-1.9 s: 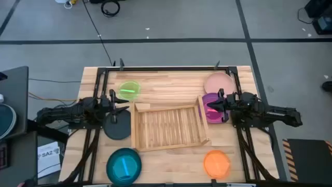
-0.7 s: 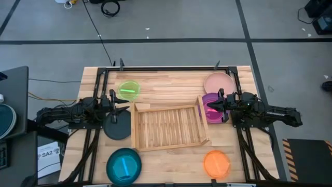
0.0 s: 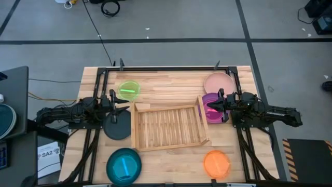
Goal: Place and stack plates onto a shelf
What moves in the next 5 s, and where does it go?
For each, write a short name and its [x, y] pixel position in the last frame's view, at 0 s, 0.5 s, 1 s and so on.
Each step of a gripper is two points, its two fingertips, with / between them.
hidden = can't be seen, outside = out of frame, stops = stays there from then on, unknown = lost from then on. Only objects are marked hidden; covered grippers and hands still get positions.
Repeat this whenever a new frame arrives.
robot's right gripper: [207, 105]/[207, 104] [207, 104]/[207, 104] [209, 101]/[209, 100] [215, 96]/[214, 95] [219, 88]/[219, 83] [218, 78]/[220, 75] [222, 74]/[226, 71] [216, 83]/[220, 80] [214, 90]/[217, 86] [212, 94]/[214, 91] [211, 99]/[213, 95]

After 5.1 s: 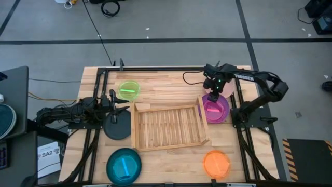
translucent pink plate: [213, 109] [213, 110] [213, 110] [212, 110] [213, 109] [210, 93] [202, 74] [186, 73] [178, 93] [178, 113] [180, 123]
robot's right gripper: [212, 99]/[213, 96] [212, 102]/[213, 99] [213, 101]/[214, 100] [213, 101]/[214, 101] [216, 100]/[216, 100] [216, 84]/[216, 84] [209, 61]/[209, 61] [193, 63]/[193, 63] [184, 83]/[184, 83] [180, 104]/[180, 104] [184, 113]/[184, 113]

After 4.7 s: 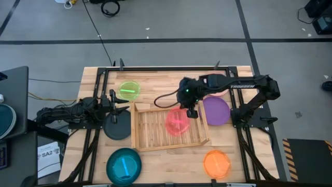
translucent pink plate: [178, 122] [181, 125] [185, 128] [185, 129] stops
robot's left gripper: [129, 101]/[129, 107] [129, 101]/[129, 107] [129, 101]/[129, 107] [129, 101]/[129, 107] [129, 101]/[129, 107] [129, 101]/[129, 107] [129, 101]/[129, 107] [126, 99]/[126, 104] [122, 102]/[121, 106] [121, 123]/[120, 125] [107, 152]/[109, 154]
robot's right gripper: [181, 109]/[181, 109] [185, 114]/[185, 114] [187, 116]/[187, 116] [186, 117]/[186, 117] [186, 117]/[186, 116] [186, 116]/[186, 113] stops

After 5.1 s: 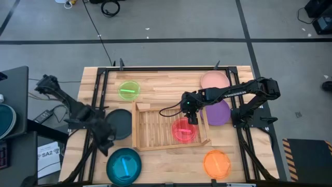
translucent blue plate: [125, 167] [125, 167] [125, 167] [125, 167] [125, 167] [125, 167] [124, 168] [123, 170] [125, 171] [127, 173] [134, 169]
robot's left gripper: [104, 155]/[106, 157] [107, 162]/[110, 165] [110, 161]/[113, 164] [113, 160]/[116, 163] [114, 159]/[117, 162] [114, 159]/[117, 162] [115, 160]/[115, 161] [113, 162]/[113, 163] [112, 164]/[112, 164] [113, 168]/[113, 168] [126, 161]/[126, 161]

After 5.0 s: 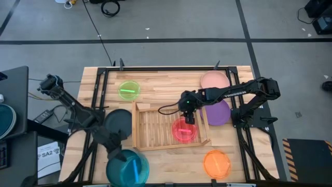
translucent blue plate: [134, 169] [151, 139] [156, 115] [156, 91] [151, 73] [148, 69] stops
robot's left gripper: [126, 161]/[126, 161] [144, 131]/[144, 131] [149, 105]/[149, 105] [147, 87]/[147, 87] [138, 70]/[138, 70] stops
robot's right gripper: [181, 116]/[181, 111] [175, 114]/[176, 109] [181, 100]/[182, 95] [181, 66]/[184, 62] [173, 68]/[177, 64] [165, 67]/[169, 62] [162, 69]/[165, 64] [162, 70]/[165, 66] [164, 70]/[167, 66] [159, 73]/[162, 69] [160, 71]/[161, 69]

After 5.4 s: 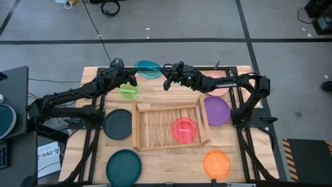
translucent blue plate: [148, 70] [149, 70] [155, 72] [163, 76] [182, 111] [184, 125] [185, 130] stops
robot's right gripper: [161, 70]/[161, 70] [161, 70]/[161, 69] [170, 55]/[170, 55] [174, 74]/[174, 73] [191, 104]/[191, 104] [189, 117]/[189, 117] [188, 121]/[188, 121] [188, 119]/[188, 119] [188, 120]/[188, 119] stops

